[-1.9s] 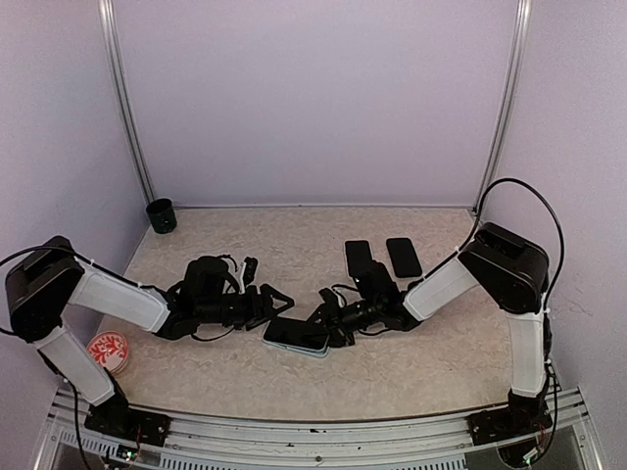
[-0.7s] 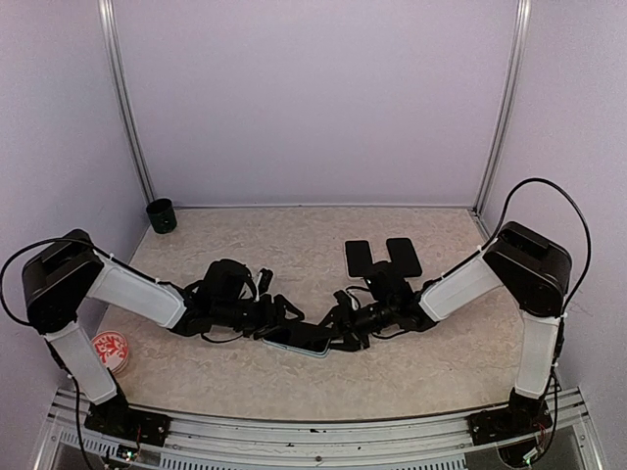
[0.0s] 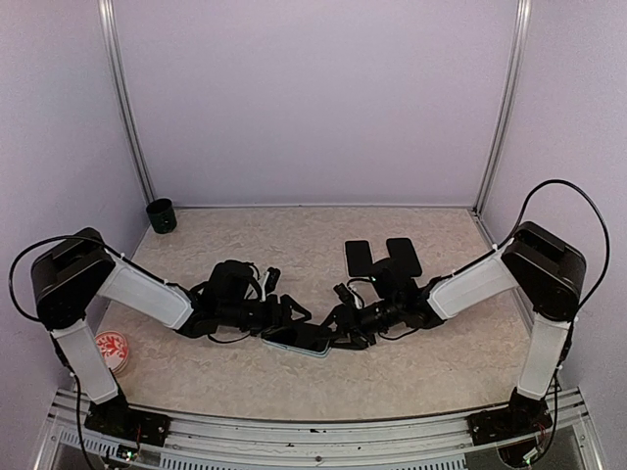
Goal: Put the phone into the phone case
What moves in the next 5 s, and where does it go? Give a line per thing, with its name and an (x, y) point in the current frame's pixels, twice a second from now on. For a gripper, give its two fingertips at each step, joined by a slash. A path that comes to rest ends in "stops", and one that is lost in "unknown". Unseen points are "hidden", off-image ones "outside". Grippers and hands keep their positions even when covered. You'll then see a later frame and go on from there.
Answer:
robot's left gripper: (292, 326)/(310, 317) (293, 324)/(310, 316) (294, 321)/(310, 312) (294, 320)/(310, 310) (293, 320)/(309, 310) (293, 322)/(309, 312) (284, 318)/(303, 306) (263, 309)/(285, 296) (258, 324)/(282, 313) stops
robot's right gripper: (316, 334)/(329, 342) (316, 347)/(327, 347) (313, 359)/(324, 349) (312, 370)/(322, 353) (310, 382)/(318, 361) (310, 390)/(313, 366) (310, 380)/(319, 347) (293, 354)/(314, 327) (293, 361)/(312, 337) (296, 355)/(317, 328) (298, 363)/(317, 336)

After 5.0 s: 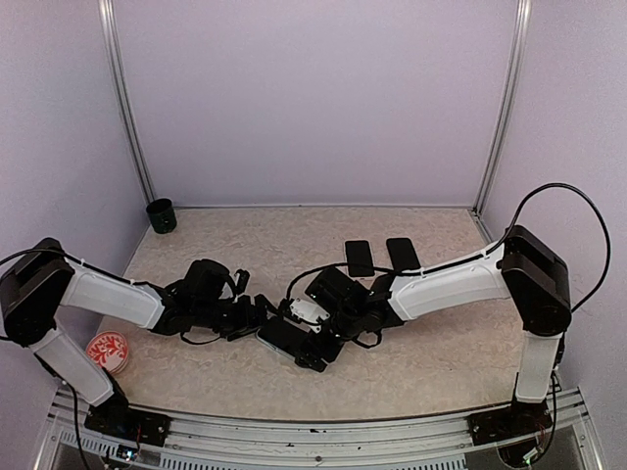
robot's left gripper: (258, 327)/(282, 317) (258, 328)/(283, 317) (258, 327)/(283, 317) (260, 313)/(284, 302) (274, 327)/(300, 319) (281, 329)/(307, 323) (282, 328)/(306, 321) (278, 327)/(302, 319) (274, 327)/(298, 318) (265, 320)/(290, 311) (247, 320)/(272, 308)
robot's right gripper: (298, 363)/(317, 336) (304, 364)/(321, 338) (305, 362)/(321, 339) (304, 364)/(324, 336) (313, 356)/(332, 333) (302, 332)/(310, 322) (303, 341)/(305, 339) (305, 345)/(306, 344) (302, 345)/(303, 344) (318, 337)/(332, 329) (326, 347)/(334, 346)

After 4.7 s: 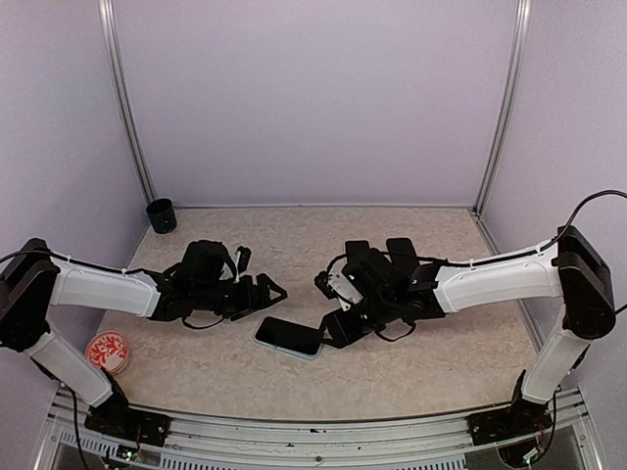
robot's left gripper: (260, 305)/(285, 295) (249, 324)/(274, 312) (257, 324)/(280, 312) (254, 325)/(277, 312) (249, 326)/(272, 312) (232, 326)/(255, 311) (229, 327)/(251, 311) (229, 327)/(251, 312) (235, 326)/(258, 309) (256, 335)/(274, 322) (272, 326)/(280, 316)
robot's right gripper: (318, 337)/(331, 331) (325, 347)/(330, 346) (318, 347)/(322, 347) (324, 340)/(340, 334) (318, 352)/(338, 321) (291, 346)/(303, 312) (291, 355)/(300, 322) (290, 354)/(298, 322) (292, 351)/(299, 325) (299, 353)/(305, 325) (296, 350)/(302, 322)

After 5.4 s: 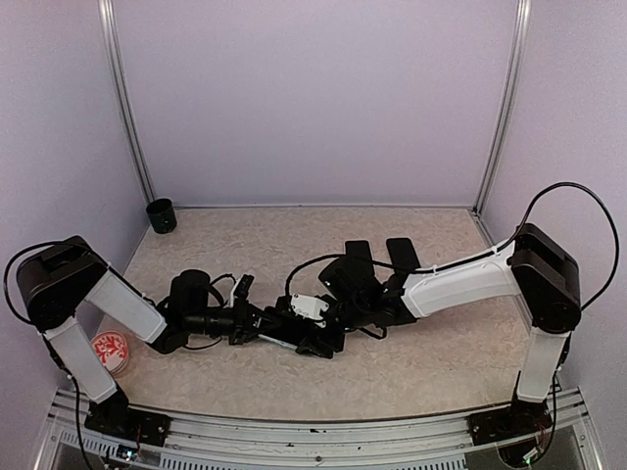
black phone: (292, 330) (293, 329) (288, 297) (287, 289) (288, 290) (288, 293) (282, 302) (283, 290) (281, 290) (279, 293) (272, 288)
light blue phone case: (292, 332) (293, 331) (288, 299) (287, 291) (288, 292) (288, 294) (282, 302) (283, 291) (281, 291) (279, 294) (272, 289)
robot's left gripper: (279, 326)/(280, 324) (277, 327)/(279, 325) (271, 293)/(270, 291) (267, 286)/(266, 285) (269, 288)/(268, 286) (269, 288)/(268, 287) (272, 291)/(271, 287) (274, 293)/(274, 290) (274, 291)/(274, 289) (271, 296)/(270, 295) (261, 290)/(260, 289)
robot's right gripper: (298, 350)/(304, 321) (304, 323)/(320, 288) (335, 311)/(337, 296) (335, 299)/(321, 296) (328, 295)/(315, 294) (317, 300)/(314, 300) (310, 309)/(308, 309) (306, 295)/(307, 294) (302, 294)/(309, 290) (313, 302)/(315, 293) (310, 304)/(308, 300)

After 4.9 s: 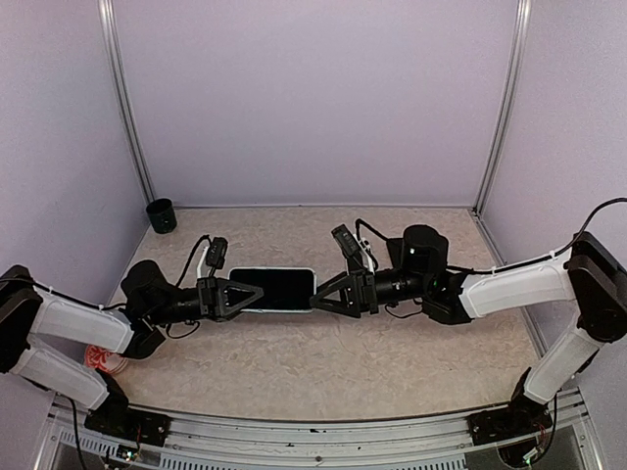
black phone: (272, 289) (270, 286) (268, 284) (268, 285) (273, 292) (276, 298) (279, 302) (279, 303) (280, 303) (283, 301) (285, 303)
light blue phone case: (272, 290) (270, 287) (268, 285) (268, 286) (273, 293) (276, 299) (279, 303) (279, 304) (280, 304) (283, 302) (285, 304)
robot's left gripper: (263, 292)/(262, 291) (259, 288)/(258, 287) (259, 288)/(259, 287) (261, 290)/(261, 288) (266, 295)/(265, 295) (267, 301)/(267, 300) (270, 304)/(270, 304) (271, 306)/(271, 305) (272, 305)/(272, 304) (273, 306)/(273, 306) (277, 306)/(277, 306)
robot's right gripper: (311, 302)/(309, 297) (307, 306)/(306, 304) (302, 300)/(302, 299) (302, 300)/(303, 299) (309, 287)/(315, 282) (313, 271)/(316, 268) (308, 287)/(311, 285) (306, 292)/(307, 291) (303, 294)/(309, 287) (318, 290)/(333, 264) (307, 337)/(315, 287)

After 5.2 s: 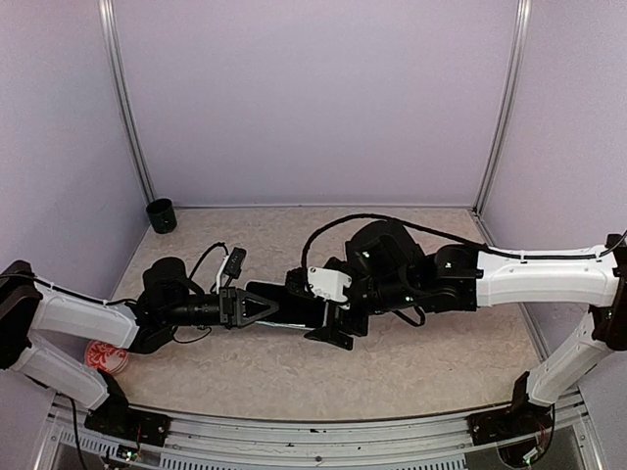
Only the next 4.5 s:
black phone: (286, 305) (287, 306) (287, 306) (288, 307) (288, 309) (287, 313) (287, 314) (293, 289) (297, 258) hidden
light blue phone case: (286, 305) (287, 307) (287, 307) (288, 308) (288, 311) (287, 315) (287, 316) (293, 290) (297, 259) hidden
robot's left gripper: (277, 307)/(277, 306) (277, 309)/(278, 308) (278, 310)/(278, 309) (278, 310)/(279, 310) (279, 311)/(279, 311) (279, 314)/(279, 313) (273, 304)/(278, 298) (232, 284)/(242, 272) (220, 288)/(232, 276) (216, 290)/(228, 278)
robot's right gripper: (307, 337)/(313, 286) (304, 335)/(311, 285) (301, 338)/(307, 290) (298, 338)/(304, 293) (298, 337)/(303, 294) (298, 338)/(303, 300) (299, 345)/(306, 307) (298, 308)/(318, 279) (293, 274)/(321, 261) (287, 267)/(315, 266)

